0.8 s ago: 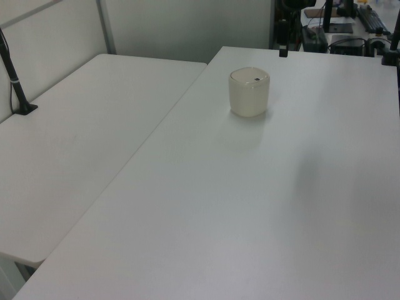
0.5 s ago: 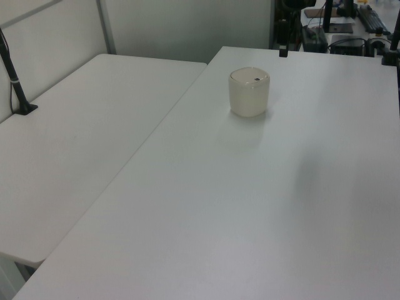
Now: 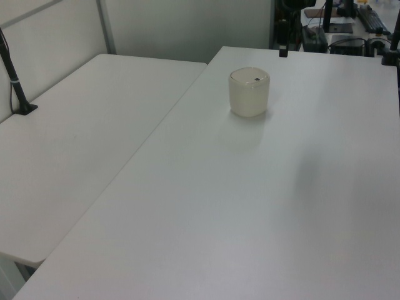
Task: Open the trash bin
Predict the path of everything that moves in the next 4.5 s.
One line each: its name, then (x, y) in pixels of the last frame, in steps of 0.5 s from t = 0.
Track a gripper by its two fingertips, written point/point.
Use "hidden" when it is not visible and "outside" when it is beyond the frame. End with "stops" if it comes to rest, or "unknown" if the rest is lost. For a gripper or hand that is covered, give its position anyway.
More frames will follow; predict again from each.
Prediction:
cream trash bin lid: (249, 76) (249, 76) (249, 76) (249, 76) (249, 76) (249, 76) (248, 74) (245, 66) (242, 58) (242, 58)
gripper: (291, 44)/(284, 56) (290, 47)/(284, 57) (287, 56)/(287, 56) (275, 58)/(275, 58) (256, 62)/(256, 62) (254, 71)/(254, 71) (253, 78)/(253, 78) (259, 73)/(259, 73) (281, 54)/(280, 54) (289, 47)/(284, 54)

